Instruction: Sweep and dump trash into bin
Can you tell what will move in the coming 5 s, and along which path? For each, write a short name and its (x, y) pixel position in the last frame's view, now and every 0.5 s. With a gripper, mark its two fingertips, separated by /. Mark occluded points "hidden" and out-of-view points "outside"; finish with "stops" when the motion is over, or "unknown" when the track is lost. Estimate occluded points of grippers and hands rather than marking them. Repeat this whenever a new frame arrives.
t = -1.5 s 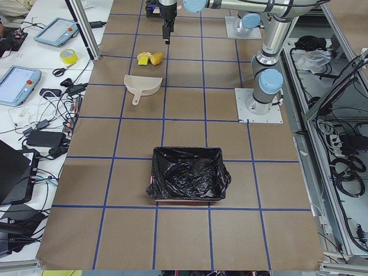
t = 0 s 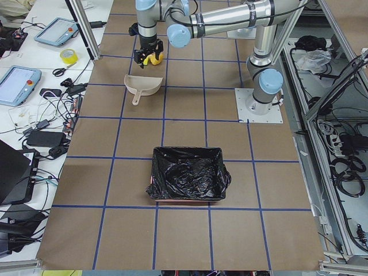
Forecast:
beige brush with black bristles: hidden hidden hidden (159, 12) (159, 12) (159, 12) (159, 11) (157, 11) (156, 14) (159, 27) (162, 39)
robot's left gripper: (141, 69)/(155, 62) (126, 91)/(142, 88) (129, 98)/(144, 95) (134, 97)/(149, 94) (134, 99)/(149, 97) (134, 98)/(147, 97) (134, 99)/(145, 98) (135, 99)/(143, 99) (137, 101)/(143, 100) (137, 96)/(143, 96) (138, 95)/(143, 95)
robot's right gripper: outside outside (172, 3)/outside (175, 12)/(175, 5) (176, 12)/(176, 6) (176, 12)/(176, 7) (176, 11)/(176, 9) (174, 9)/(174, 6) (174, 14)/(174, 11) (178, 28)/(179, 25) (178, 41)/(179, 38)

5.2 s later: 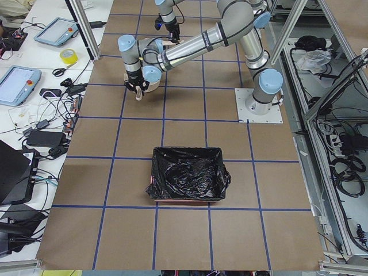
beige brush with black bristles: (164, 45) hidden hidden hidden hidden hidden hidden hidden hidden (174, 62) (171, 64)
robot's right gripper: (178, 47)/(179, 44) (175, 53)/(176, 50) (170, 59)/(171, 56) (167, 67)/(168, 65) (164, 73)/(166, 71) (163, 73)/(166, 71) (166, 61)/(168, 59) (180, 49)/(181, 46) (192, 55)/(194, 52) (191, 61)/(192, 58) (185, 65)/(186, 63)

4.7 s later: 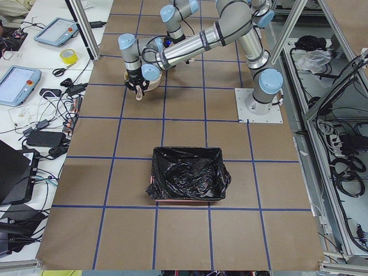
beige dustpan: (142, 81) (142, 81) (142, 80) (143, 79) (143, 79) (143, 79) (142, 78) (140, 78) (137, 77) (144, 90) (154, 109)
beige brush with black bristles: (174, 62) (169, 65) (163, 69) (157, 72) (157, 62) (157, 53) (157, 40) (155, 25) (153, 10) stops
robot's left gripper: (138, 96)/(143, 96) (138, 94)/(144, 94) (138, 94)/(144, 94) (138, 94)/(144, 94) (139, 94)/(144, 94) (139, 93)/(144, 93) (139, 93)/(144, 93) (138, 91)/(143, 91) (135, 94)/(141, 93) (135, 103)/(141, 103) (141, 123)/(147, 124)
robot's right gripper: (189, 63)/(190, 61) (182, 67)/(183, 64) (175, 70)/(176, 68) (172, 73)/(172, 71) (173, 74)/(174, 71) (178, 62)/(178, 60) (179, 41)/(179, 39) (177, 14)/(177, 12) (173, 3)/(173, 1) (170, 5)/(170, 3) (170, 7)/(171, 6)

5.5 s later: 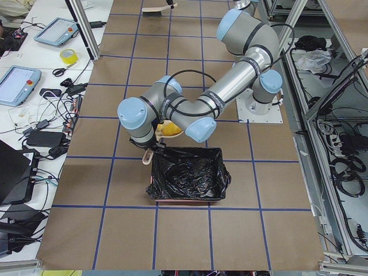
beige dustpan: (165, 128) (175, 159) (178, 176) (180, 181) (184, 184) (186, 183) (188, 182) (190, 180) (191, 177) (190, 169) (186, 153)
orange-brown potato: (171, 129) (178, 164) (181, 184) (183, 188) (187, 185) (194, 177) (201, 168) (205, 163) stops
pale crescent-shaped food piece: (159, 126) (165, 158) (169, 175) (173, 176) (177, 171) (181, 171) (184, 170) (188, 169) (193, 166) (196, 165) (196, 165)
yellow sponge piece: hidden hidden (164, 174) (167, 173) (171, 171) (175, 170) (179, 168) (181, 167) hidden hidden hidden
robot's left gripper: (148, 148)/(155, 149) (150, 182)/(157, 185) (143, 197)/(149, 203) (145, 196)/(150, 202) (148, 189)/(153, 195) (156, 181)/(161, 186) (160, 177)/(165, 182) (162, 172)/(168, 177) (167, 165)/(173, 170) (170, 165)/(176, 170) (168, 168)/(174, 173)
robot's right gripper: (172, 9)/(172, 7) (172, 9)/(172, 7) (171, 10)/(171, 6) (170, 10)/(170, 4) outside outside outside outside outside outside outside

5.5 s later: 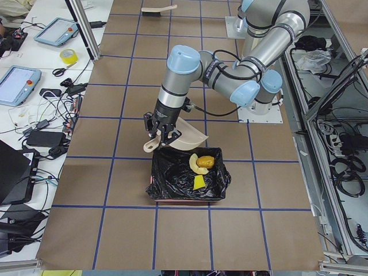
beige dustpan: (181, 136) (164, 117) (149, 97) (143, 82) (142, 78) (142, 80) (143, 82) stops
robot's left gripper: (153, 146)/(159, 151) (145, 128)/(153, 131) (134, 114)/(141, 115) (131, 98)/(137, 99) (134, 95)/(140, 95) (136, 95)/(142, 95) (135, 96)/(141, 96) (132, 95)/(142, 95) (130, 74)/(142, 73) (141, 52)/(153, 48) (152, 47)/(161, 38)

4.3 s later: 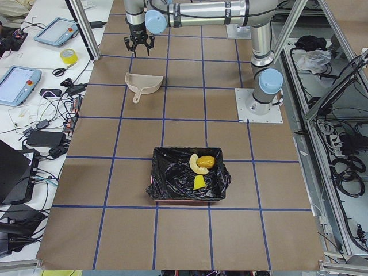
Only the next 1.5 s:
robot's left gripper: (135, 59)/(146, 58) (148, 48)/(159, 42) (156, 45)/(163, 34) (164, 43)/(166, 31)

